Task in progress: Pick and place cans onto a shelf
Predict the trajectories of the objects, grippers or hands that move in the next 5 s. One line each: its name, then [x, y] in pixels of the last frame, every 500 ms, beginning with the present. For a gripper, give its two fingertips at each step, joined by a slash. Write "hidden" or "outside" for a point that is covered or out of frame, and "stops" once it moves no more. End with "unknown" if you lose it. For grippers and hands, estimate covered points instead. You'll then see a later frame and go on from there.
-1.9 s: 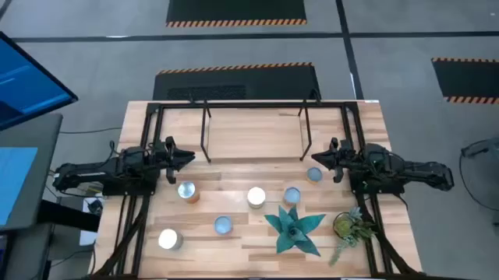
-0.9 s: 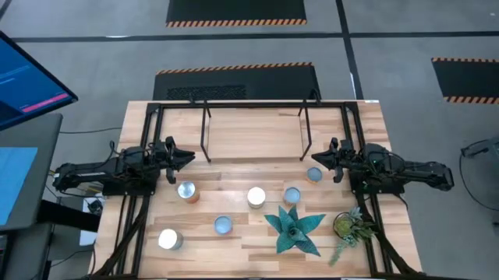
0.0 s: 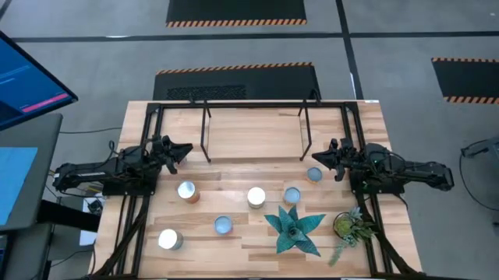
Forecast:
orange can with silver lid: [188, 192] [188, 192] [188, 192] [188, 192] [188, 192] [189, 192] [189, 192] [194, 192] [199, 191] [205, 191] [219, 170]
robot's left gripper: [193, 145]/[194, 147] [185, 133]/[186, 134] [176, 116]/[177, 118] [171, 157]/[173, 159] [179, 170]/[186, 177] [178, 179]/[186, 187] [177, 185]/[184, 192] [181, 187]/[186, 192] [187, 189]/[187, 189] [197, 183]/[197, 183] [218, 168]/[218, 168]
robot's right gripper: [312, 156]/[312, 155] [318, 144]/[318, 144] [348, 131]/[347, 129] [336, 134]/[336, 133] [325, 141]/[325, 140] stops

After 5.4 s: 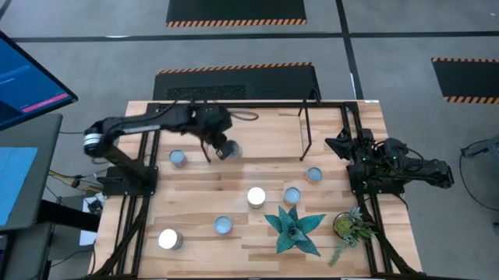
orange can with silver lid: [232, 150] [227, 138] [222, 141] stops
robot's left gripper: [226, 141]/[226, 141] [226, 127]/[226, 127] [222, 130]/[222, 130] [221, 127]/[222, 130] [225, 149]/[225, 153] [193, 187]/[196, 191] [158, 214]/[162, 225] [154, 230]/[159, 241] [156, 223]/[163, 231] [159, 226]/[166, 235] [163, 230]/[165, 234]
robot's right gripper: [326, 140]/[325, 139] [328, 139]/[327, 138] [328, 139]/[327, 138] [328, 139]/[327, 138] [327, 140]/[327, 138] [325, 138]/[324, 137] [324, 146]/[323, 144] [324, 145]/[323, 144] [321, 148]/[320, 147] stops

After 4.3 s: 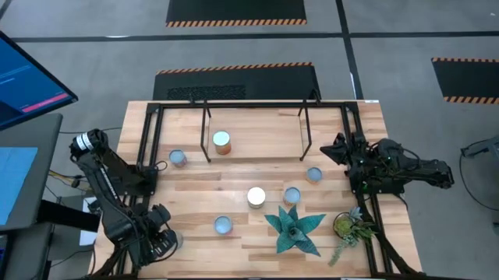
pale green can with silver lid: [171, 240] [175, 237] [179, 235] [194, 204] [218, 154] [235, 113] [228, 113] [226, 116] [224, 120] [221, 123] [221, 123]
robot's left gripper: [159, 226]/[166, 235] [160, 226]/[166, 235] [167, 228]/[167, 228] [188, 196]/[188, 196] [218, 131]/[218, 131] [232, 101]/[232, 101] [221, 101]/[221, 101] [224, 107]/[224, 107] [222, 112]/[222, 112] [220, 112]/[220, 112] [218, 110]/[218, 112]
robot's right gripper: [321, 149]/[320, 148] [321, 151]/[320, 150] [321, 151]/[320, 150] [320, 151]/[320, 150] [320, 151]/[320, 149] [324, 148]/[323, 147] [325, 143]/[325, 142] stops

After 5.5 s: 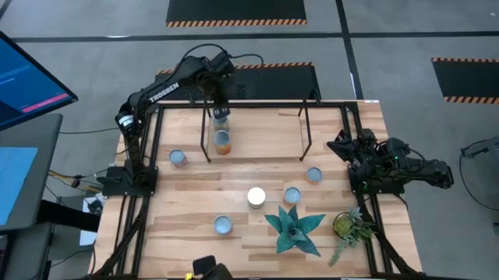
robot's left gripper: [226, 103]/[227, 107] [225, 137]/[225, 141] [240, 140]/[241, 144] [231, 144]/[232, 148] [231, 146]/[231, 150] [228, 142]/[229, 145] [238, 156]/[239, 160] [248, 171]/[250, 176] [252, 176]/[255, 183] [253, 181]/[256, 187] [251, 186]/[254, 192]

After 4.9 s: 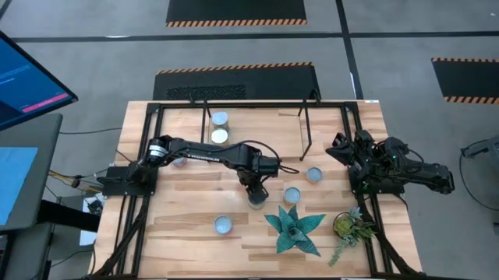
olive green can with silver lid: [257, 198] [257, 200] [258, 187] [251, 151] [246, 127] [244, 124] [242, 124] [240, 124] [239, 124] hidden hidden
robot's left gripper: [251, 184]/[254, 190] [254, 189]/[254, 190] [254, 179]/[254, 179] [249, 140]/[249, 140] [240, 118]/[240, 118] [240, 116]/[240, 116] [238, 117]/[238, 117] [235, 113]/[236, 114] [240, 108]/[241, 111] [247, 123]/[249, 126] [242, 134]/[243, 138]

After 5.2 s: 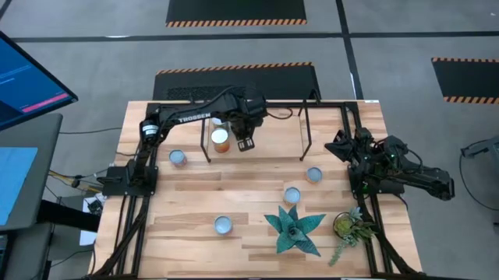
robot's left gripper: [244, 132]/[245, 136] [243, 128]/[244, 131] [242, 127]/[243, 130] [235, 124]/[235, 128] [213, 127]/[214, 131] [196, 140]/[198, 142] [171, 148]/[174, 150] [173, 150]/[176, 152] [175, 146]/[177, 149] [170, 157]/[172, 159] [168, 148]/[170, 150]

